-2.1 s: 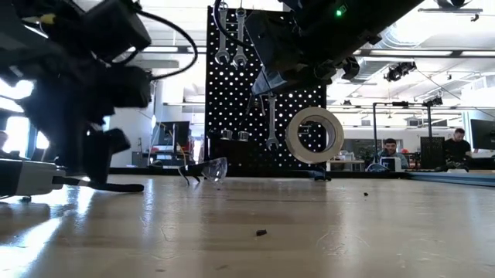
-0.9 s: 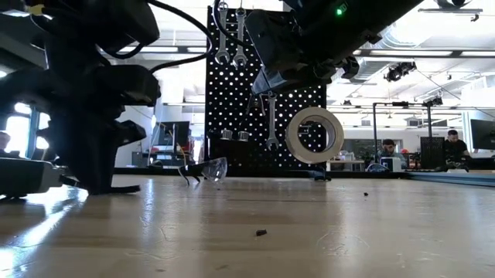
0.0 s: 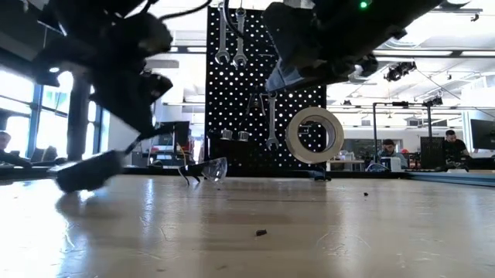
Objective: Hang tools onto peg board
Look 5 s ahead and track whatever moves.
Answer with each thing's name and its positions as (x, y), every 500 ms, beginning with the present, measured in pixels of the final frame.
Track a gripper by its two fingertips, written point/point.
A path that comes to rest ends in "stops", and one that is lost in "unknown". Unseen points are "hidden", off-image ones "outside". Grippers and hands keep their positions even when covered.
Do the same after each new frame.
tape measure with strap: (91, 170) (194, 141) (224, 88) (218, 56) (219, 35) (215, 23) (212, 27) (211, 37) (214, 44) (215, 41) (212, 35)
robot's left gripper: (151, 137)/(151, 137) (197, 91)/(197, 91) (225, 46)/(225, 46) (231, 23)/(231, 23) outside outside outside (219, 1)/(219, 1) (220, 6)/(220, 6) (220, 2)/(220, 2) (218, 6)/(218, 6)
robot's right gripper: (266, 94)/(282, 95) (273, 88)/(289, 91) (278, 86)/(294, 89) (284, 101)/(298, 101) (304, 110)/(315, 108) (312, 110)/(323, 107) (312, 110)/(322, 106) (312, 110)/(323, 106) (312, 110)/(323, 106) (310, 111)/(321, 107) (308, 111)/(319, 108)

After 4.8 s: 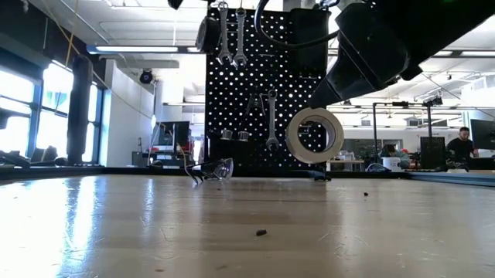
tape measure with strap: (208, 34) (219, 37) (220, 48) (215, 48) (214, 46) (216, 46) (214, 46) (213, 45) (211, 44) (212, 43) (216, 48)
robot's left gripper: outside (225, 6)/(225, 6) (224, 11)/(224, 11) (220, 15)/(220, 15) (219, 13)/(219, 13) (220, 12)/(220, 12) (218, 9)/(218, 9) (220, 12)/(220, 12) (217, 9)/(217, 9) (216, 6)/(216, 6) (220, 9)/(220, 9)

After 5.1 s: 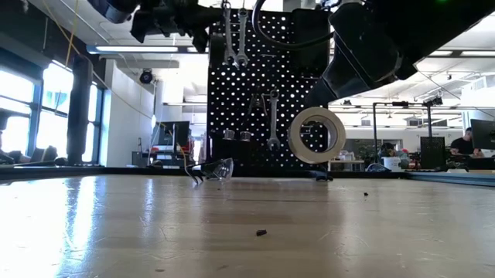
tape measure with strap: (217, 49) (218, 46) (220, 43) (221, 46) (221, 52) (225, 56) stops
robot's left gripper: (222, 14)/(222, 14) (224, 10)/(224, 10) (225, 11)/(225, 11) (226, 15)/(226, 15) (227, 24)/(226, 17) (226, 31)/(223, 20) (211, 49)/(208, 38) (194, 63)/(192, 52) (182, 104)/(179, 93) (163, 137)/(157, 126) (159, 143)/(151, 134)
robot's right gripper: (305, 110)/(316, 106) (305, 111)/(317, 107) (305, 110)/(317, 106) (305, 110)/(317, 106) (305, 110)/(317, 106) (306, 112)/(317, 108) (306, 113)/(317, 109) (303, 111)/(315, 107) (302, 110)/(314, 107) (289, 113)/(303, 111) (265, 116)/(279, 113)

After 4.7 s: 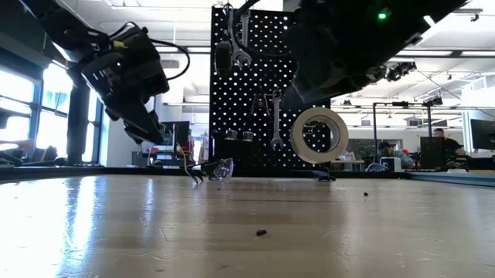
safety glasses: (212, 170) (212, 170) (212, 170) (212, 170) (213, 169) (214, 169) (209, 169) (203, 169) (206, 156) (217, 102) (228, 48)
robot's left gripper: (160, 141)/(154, 131) (160, 146)/(152, 139) (178, 138)/(172, 135) (184, 148)/(180, 148) (191, 157)/(188, 160) (196, 170)/(194, 175) (203, 166)/(201, 170) (204, 163)/(200, 166) (201, 100)/(195, 97) (188, 81)/(183, 77) (184, 90)/(179, 88)
robot's right gripper: (281, 113)/(295, 111) (261, 117)/(274, 114) (232, 143)/(246, 139) (224, 149)/(238, 145) (218, 150)/(233, 150) (217, 155)/(230, 156) (227, 168)/(237, 167) (230, 180)/(233, 180) (233, 187)/(234, 187) (235, 180)/(235, 179) (246, 108)/(246, 108)

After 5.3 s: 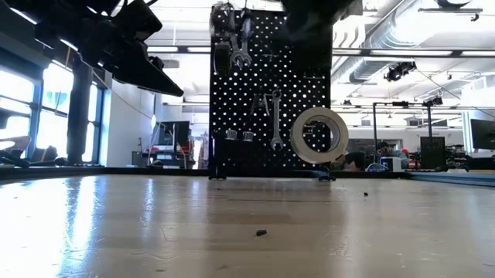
safety glasses: (235, 15) hidden hidden hidden (312, 2) (314, 3) (316, 4) (317, 6) stops
robot's right gripper: (274, 54)/(274, 54) outside outside outside outside outside outside outside outside outside (314, 3)/outside

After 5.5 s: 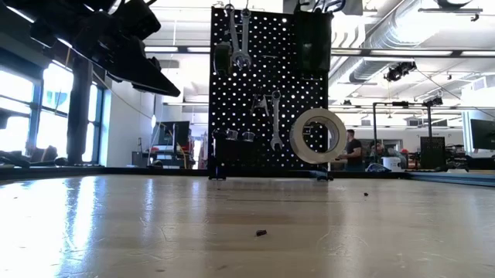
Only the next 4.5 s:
robot's left gripper: (179, 93)/(173, 89) (179, 94)/(173, 90) (178, 95)/(173, 91) (177, 97)/(171, 92) (177, 97)/(171, 93) (177, 97)/(171, 93) (177, 97)/(172, 93) (183, 89)/(179, 85) (187, 74)/(184, 70) (168, 48)/(165, 41)
robot's right gripper: outside outside outside outside outside outside outside (370, 34)/(372, 34) (362, 34)/(359, 41) (390, 28)/(385, 36)

